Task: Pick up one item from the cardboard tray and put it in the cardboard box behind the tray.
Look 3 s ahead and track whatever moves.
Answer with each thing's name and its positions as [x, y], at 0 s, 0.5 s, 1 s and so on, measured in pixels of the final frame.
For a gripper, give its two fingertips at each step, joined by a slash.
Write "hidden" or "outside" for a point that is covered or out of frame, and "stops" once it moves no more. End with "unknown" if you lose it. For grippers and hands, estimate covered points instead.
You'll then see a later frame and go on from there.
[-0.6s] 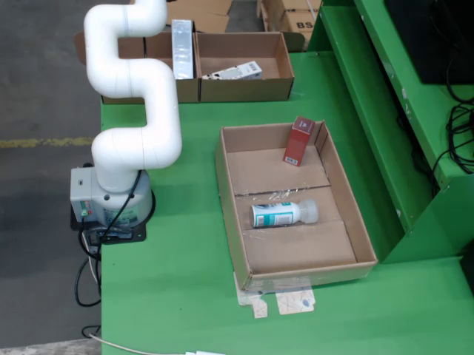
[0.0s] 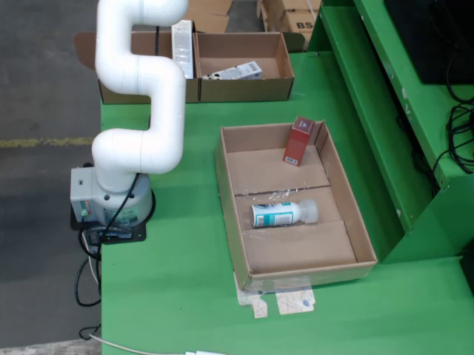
black two-finger gripper: outside [267, 14]/[221, 0] [284, 68]/[237, 43] [280, 116]/[237, 85] [251, 148]/[213, 110] [229, 185]/[193, 140] [221, 202]/[184, 155]

